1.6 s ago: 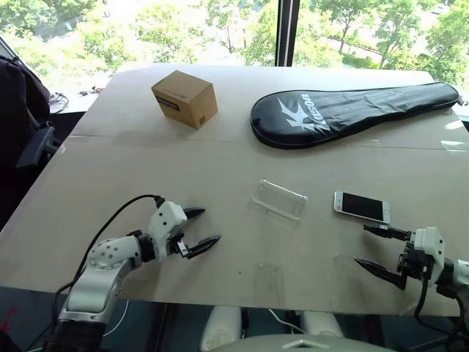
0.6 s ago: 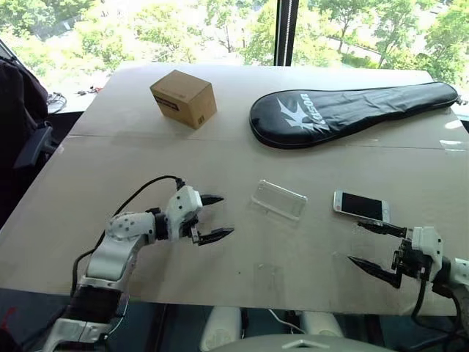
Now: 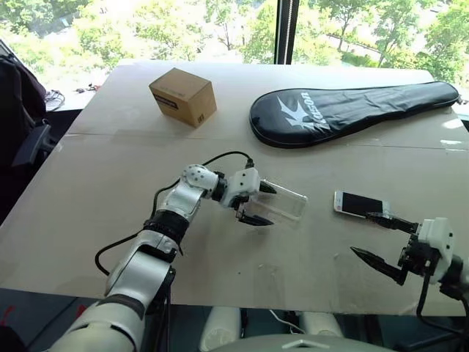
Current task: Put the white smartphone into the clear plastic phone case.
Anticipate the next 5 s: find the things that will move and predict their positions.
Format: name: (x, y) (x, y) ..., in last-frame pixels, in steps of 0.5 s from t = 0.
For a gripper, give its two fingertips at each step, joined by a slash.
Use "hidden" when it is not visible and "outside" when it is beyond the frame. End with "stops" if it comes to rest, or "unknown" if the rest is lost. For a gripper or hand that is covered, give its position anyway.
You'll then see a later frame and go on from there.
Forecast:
white smartphone: (363, 206) (363, 206) (363, 206) (363, 206) (363, 206) (363, 204) (360, 202) (358, 202) (357, 202) (346, 205) (304, 217)
clear plastic phone case: (280, 200) (286, 211) (292, 222) (293, 226) (293, 226) (293, 226) (293, 226) (291, 226) (290, 226) (289, 228) (283, 234)
left gripper: (278, 193)/(274, 224) (288, 210)/(286, 229) (298, 227)/(299, 235) (294, 210)/(298, 229) (272, 170)/(278, 206) (261, 181)/(266, 219) (264, 182)/(268, 219) (266, 180)/(271, 217) (268, 178)/(274, 215) (274, 178)/(278, 209) (284, 192)/(284, 194)
right gripper: (365, 215)/(350, 247) (364, 214)/(349, 247) (363, 214)/(348, 247) (364, 208)/(350, 239) (368, 195)/(356, 219) (373, 196)/(367, 219) (365, 205)/(365, 215) (367, 198)/(363, 218) (368, 193)/(361, 219) (356, 197)/(351, 221) (313, 202)/(315, 234)

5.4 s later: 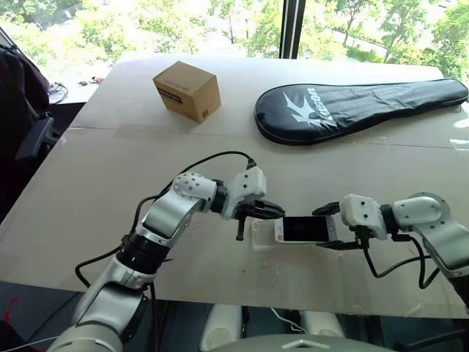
white smartphone: (306, 229) (305, 228) (304, 228) (304, 228) (304, 228) (310, 225) (314, 220) stops
clear plastic phone case: (282, 233) (282, 232) (283, 230) (283, 230) (283, 230) (293, 227) (311, 219) stops
left gripper: (285, 212)/(284, 216) (285, 219)/(284, 222) (286, 224)/(284, 227) (272, 229)/(271, 231) (258, 233)/(257, 236) (263, 232)/(262, 235) (283, 227)/(283, 230) (284, 228)/(283, 231) (290, 231)/(289, 234) (301, 229)/(300, 231) (299, 228)/(298, 231)
right gripper: (311, 213)/(316, 244) (310, 210)/(315, 244) (309, 208)/(316, 245) (322, 214)/(327, 238) (335, 221)/(337, 231) (342, 225)/(343, 228) (343, 220)/(344, 223) (343, 213)/(343, 216) (348, 210)/(349, 214) (351, 217)/(351, 220) (343, 215)/(343, 218)

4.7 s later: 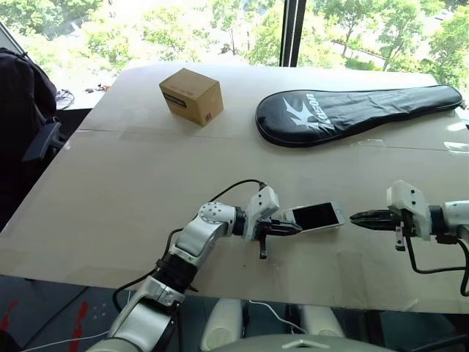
left gripper: (302, 228)/(301, 231) (296, 228)/(295, 230) (292, 225)/(291, 227) (292, 214)/(291, 217) (292, 219)/(291, 222) (291, 218)/(291, 221) (291, 217)/(290, 220) (288, 220)/(287, 223) stops
right gripper: (350, 217)/(350, 221) (338, 213)/(339, 217) (328, 210)/(329, 213) (325, 209)/(325, 212) (330, 211)/(330, 214) (335, 213)/(336, 217) (341, 213)/(342, 216) (344, 214)/(344, 217) (346, 215)/(347, 219) (343, 211)/(343, 215) (342, 212)/(343, 216)

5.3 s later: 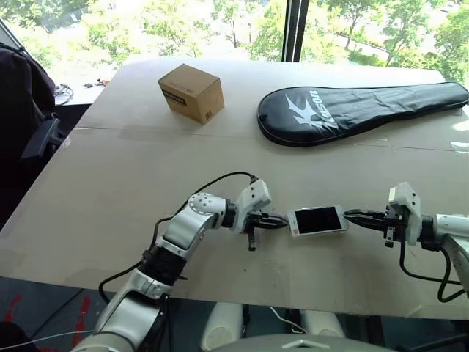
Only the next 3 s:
white smartphone: (317, 220) (315, 212) (315, 213) (312, 215) stops
clear plastic phone case: (318, 221) (315, 213) (315, 214) (312, 216) stops
left gripper: (289, 221)/(288, 224) (286, 201)/(285, 203) (295, 191)/(295, 194) (294, 200)/(294, 202) (293, 209)/(293, 211) (290, 210)/(290, 215) (282, 203)/(284, 215)
right gripper: (343, 213)/(344, 216) (338, 211)/(339, 215) (333, 213)/(334, 216) (330, 216)/(331, 218) (327, 218)/(328, 221) (328, 216)/(327, 225) (333, 211)/(328, 233)

